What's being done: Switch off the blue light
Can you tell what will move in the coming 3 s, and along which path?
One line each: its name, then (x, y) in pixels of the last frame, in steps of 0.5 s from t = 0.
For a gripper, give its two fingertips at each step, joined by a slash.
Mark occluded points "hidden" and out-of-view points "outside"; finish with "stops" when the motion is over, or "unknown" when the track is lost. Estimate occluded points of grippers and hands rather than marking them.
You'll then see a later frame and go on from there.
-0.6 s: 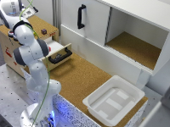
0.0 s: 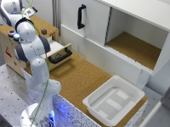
gripper: (16, 24)/(15, 25) (15, 27)/(15, 27) (17, 29)/(17, 29) (18, 30)/(18, 30) (19, 22)/(19, 22) (22, 15)/(18, 18) (25, 14)/(18, 20)

